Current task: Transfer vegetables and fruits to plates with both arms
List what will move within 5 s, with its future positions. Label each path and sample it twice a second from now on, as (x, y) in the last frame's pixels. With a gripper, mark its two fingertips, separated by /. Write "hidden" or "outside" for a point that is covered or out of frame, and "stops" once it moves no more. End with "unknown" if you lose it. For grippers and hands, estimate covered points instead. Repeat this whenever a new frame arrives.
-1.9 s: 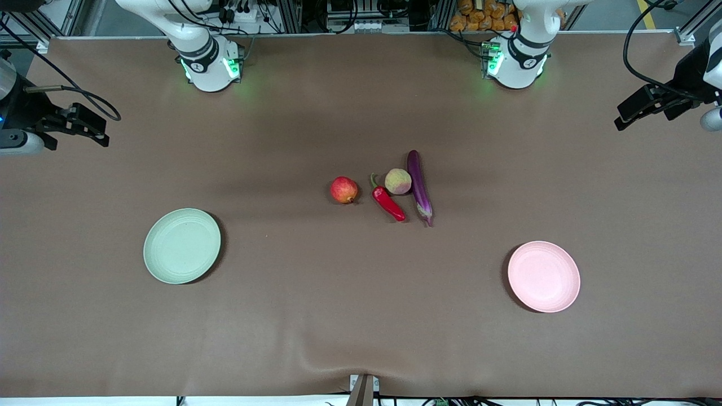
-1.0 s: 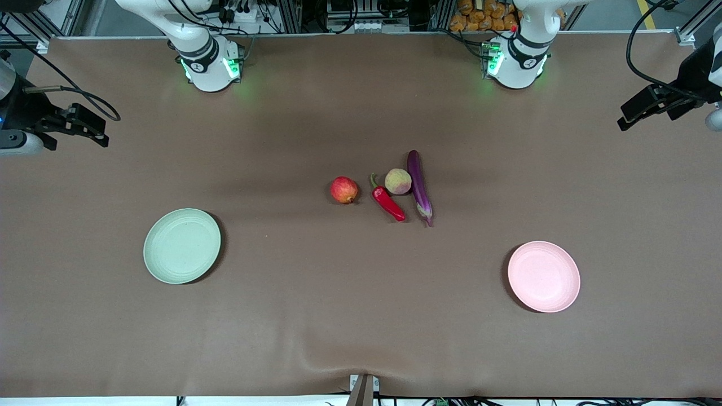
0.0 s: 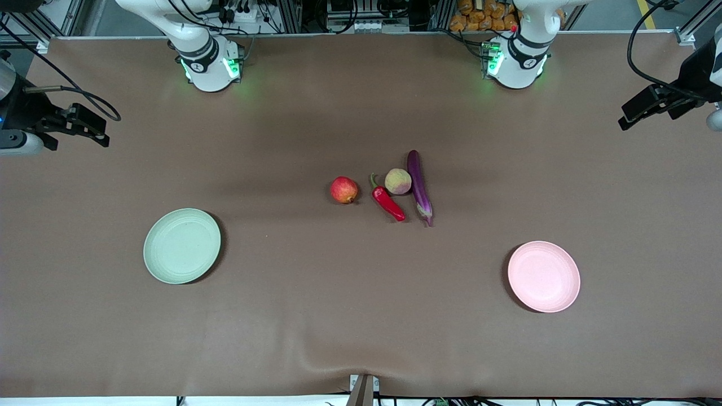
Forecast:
purple eggplant: (420, 187) (420, 187) (420, 187) (420, 187) (420, 187) (420, 187) (423, 190) (435, 196) (496, 213) (556, 246) (569, 280)
robot's left gripper: (623, 127)/(668, 116) (622, 126)/(667, 116) (616, 127)/(661, 116) (564, 155)/(605, 144) (460, 190)/(493, 180) (421, 198)/(448, 188) (409, 200)/(429, 192) (427, 208)/(437, 203) (499, 230)/(510, 226) (557, 261)/(567, 256) (568, 295)/(577, 289)
robot's right gripper: (59, 146)/(106, 143) (61, 146)/(107, 143) (61, 146)/(107, 143) (60, 147)/(106, 143) (58, 147)/(104, 144) (58, 147)/(104, 144) (64, 153)/(109, 150) (76, 168)/(118, 165) (96, 184)/(136, 180) (183, 207)/(215, 211) (285, 207)/(314, 217)

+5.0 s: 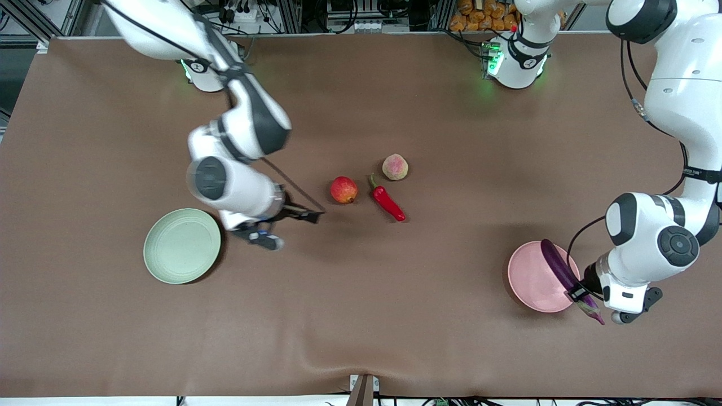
purple eggplant: (569, 280) (567, 282) (554, 289) (546, 294) stops
red pomegranate: (344, 189) (344, 189) (344, 189) (345, 194) (320, 215) (258, 224) (195, 232) (162, 235) (170, 226) stops
red chili pepper: (388, 202) (388, 202) (388, 202) (388, 202) (388, 202) (387, 204) (385, 207) (384, 211) (412, 229) (473, 245) (565, 260)
robot's left gripper: (568, 295)/(576, 289) (567, 297)/(575, 291) (562, 304)/(584, 288) (537, 303)/(563, 287) (443, 281)/(466, 260) (403, 254)/(422, 231) (382, 226)/(398, 205) (386, 216)/(391, 210) (396, 229)/(401, 223) (489, 269)/(495, 263) (577, 276)/(584, 271)
robot's right gripper: (284, 207)/(313, 217) (320, 196)/(348, 206) (332, 183)/(359, 193) (333, 185)/(356, 192) (311, 202)/(333, 211) (203, 226)/(229, 232) (152, 237)/(178, 240) (149, 232)/(173, 233) (157, 237)/(186, 239) (235, 222)/(263, 234) (337, 180)/(362, 197)

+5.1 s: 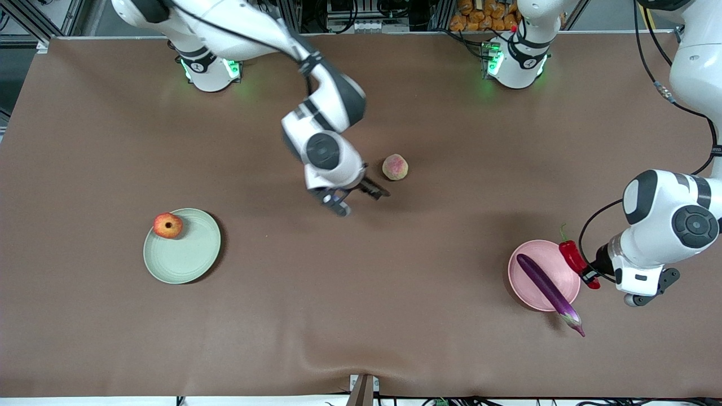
red chili pepper: (578, 262) (570, 263) (563, 265) (556, 266) stops
pale green and pink peach: (395, 167) (390, 171) (386, 175) (380, 180) (276, 231) (198, 245) (193, 253) (187, 256) (182, 259) (177, 262) (177, 262)
robot's left gripper: (581, 276)/(588, 271) (571, 276)/(582, 267) (579, 277)/(606, 260) (615, 241)/(653, 229) (629, 190)/(673, 179) (636, 174)/(680, 162) (624, 165)/(670, 153) (623, 154)/(668, 142) (625, 153)/(671, 142) (629, 150)/(677, 140) (614, 141)/(661, 134)
robot's right gripper: (347, 174)/(372, 192) (375, 153)/(397, 170) (385, 158)/(404, 174) (368, 173)/(384, 187) (263, 223)/(285, 235) (182, 242)/(205, 251) (179, 249)/(201, 257) (173, 249)/(199, 261) (150, 256)/(180, 267) (80, 208)/(122, 219) (59, 160)/(106, 168)

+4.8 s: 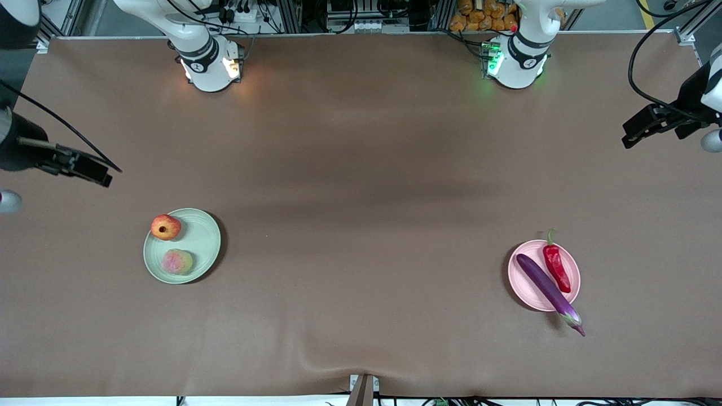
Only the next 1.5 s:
robot's left gripper: (626, 145)/(675, 136) (612, 136)/(658, 130) (618, 126)/(665, 119) (617, 126)/(664, 119)
robot's right gripper: (62, 171)/(108, 182) (56, 155)/(103, 160) (36, 150)/(83, 150) (34, 153)/(82, 152)

